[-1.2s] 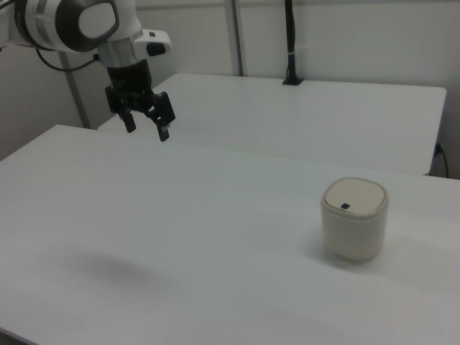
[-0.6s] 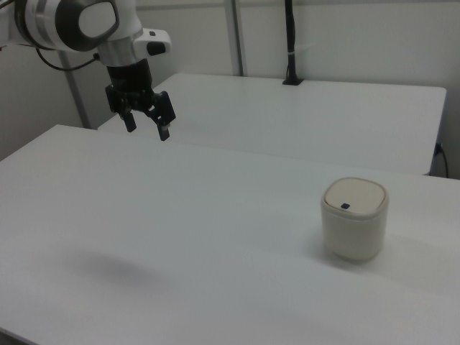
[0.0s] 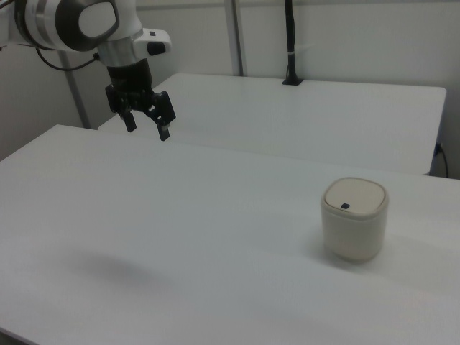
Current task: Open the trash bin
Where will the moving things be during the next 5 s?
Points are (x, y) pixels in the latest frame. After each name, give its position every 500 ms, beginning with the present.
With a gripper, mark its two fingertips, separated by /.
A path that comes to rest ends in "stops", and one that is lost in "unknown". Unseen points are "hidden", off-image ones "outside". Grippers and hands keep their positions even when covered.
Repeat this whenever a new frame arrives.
cream trash bin lid: (354, 196) (354, 196) (354, 196) (354, 196) (354, 196) (354, 196) (354, 196) (356, 190) (360, 177) (364, 165) (364, 165)
gripper: (166, 139)/(136, 131) (167, 138)/(137, 131) (178, 140)/(145, 134) (226, 140)/(209, 136) (290, 157)/(290, 156) (334, 179)/(333, 179) (350, 200)/(350, 200) (351, 199)/(351, 199) (326, 154)/(326, 153) (237, 119)/(236, 119) (152, 125)/(140, 115)

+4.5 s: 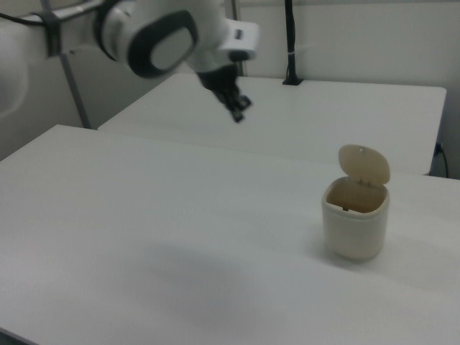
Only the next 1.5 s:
gripper: (240, 120)/(240, 120) (153, 124)/(141, 115) (159, 131)/(131, 122) (173, 132)/(142, 125)

